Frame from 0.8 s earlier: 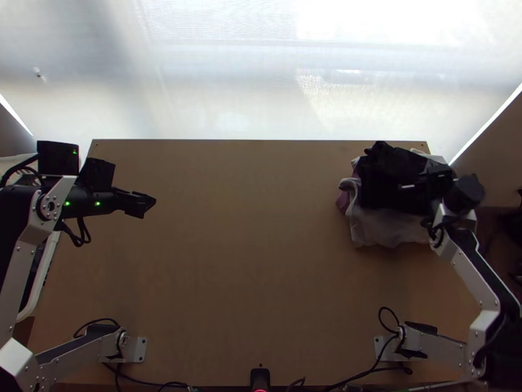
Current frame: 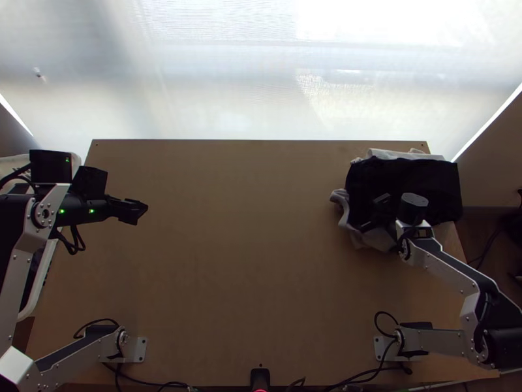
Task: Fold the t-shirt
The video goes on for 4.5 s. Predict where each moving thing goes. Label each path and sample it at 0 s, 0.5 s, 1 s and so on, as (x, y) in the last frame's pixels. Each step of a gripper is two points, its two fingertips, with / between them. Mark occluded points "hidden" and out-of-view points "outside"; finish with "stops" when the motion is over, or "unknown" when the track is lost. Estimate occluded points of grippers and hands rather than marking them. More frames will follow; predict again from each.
robot's left gripper: (121, 204)/(149, 210) (122, 201)/(150, 207) (113, 196)/(144, 203) (92, 202)/(128, 208) (98, 221)/(133, 228) (104, 229)/(139, 235) (109, 235)/(143, 241) (116, 239)/(147, 247) stops
robot's right gripper: (371, 203)/(371, 203) (362, 210)/(386, 196) (393, 184)/(431, 172) (401, 201)/(441, 195) (390, 228)/(427, 222) (383, 241)/(418, 235) (373, 246)/(407, 237) (365, 251)/(396, 239) stops

